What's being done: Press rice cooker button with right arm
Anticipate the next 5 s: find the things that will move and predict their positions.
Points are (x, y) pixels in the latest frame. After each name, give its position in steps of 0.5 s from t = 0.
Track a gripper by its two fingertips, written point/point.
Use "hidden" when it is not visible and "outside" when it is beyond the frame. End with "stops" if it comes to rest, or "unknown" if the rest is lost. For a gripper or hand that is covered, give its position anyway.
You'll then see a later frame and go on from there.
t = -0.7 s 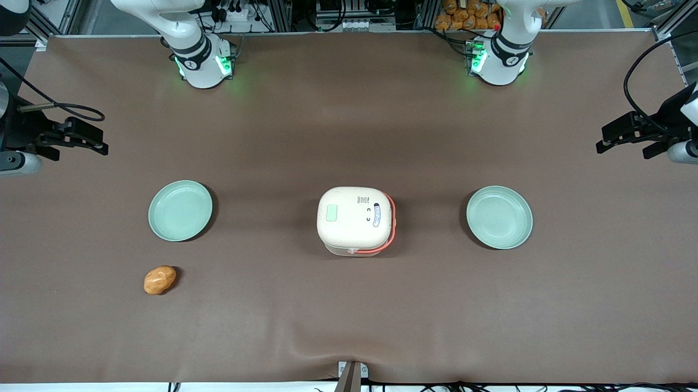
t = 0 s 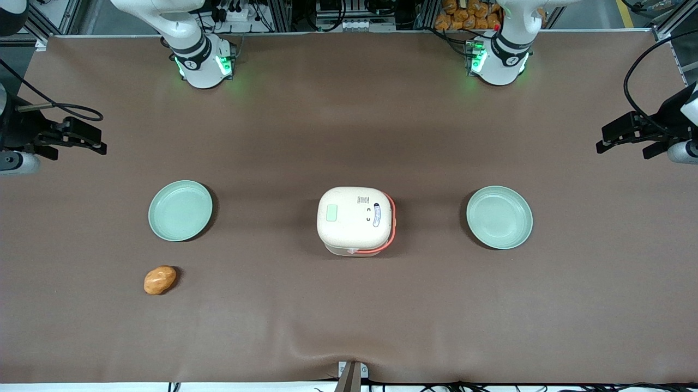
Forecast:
gripper: (59, 155)/(104, 150) (57, 155)/(102, 150) (65, 162)/(109, 157) (105, 169)/(146, 159) (213, 156)/(223, 153) (291, 164)/(291, 164) (316, 198)/(317, 198) (327, 208)/(327, 208) (332, 206)/(332, 206) stops

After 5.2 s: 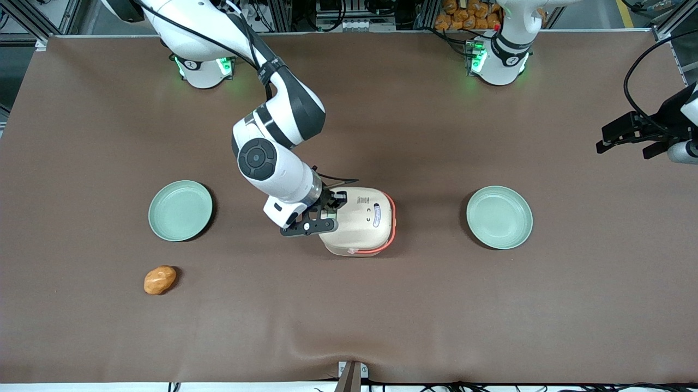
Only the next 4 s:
white rice cooker lid: (354, 217) (354, 217) (354, 217) (362, 214) (374, 210) (386, 206) stops
gripper: (334, 210)/(335, 210) (334, 211)/(335, 211) (336, 213)/(337, 213) (334, 200)/(339, 199) (306, 183)/(338, 177) (243, 163)/(281, 160) (116, 138)/(151, 146) (50, 139)/(90, 146) (31, 131)/(75, 139)

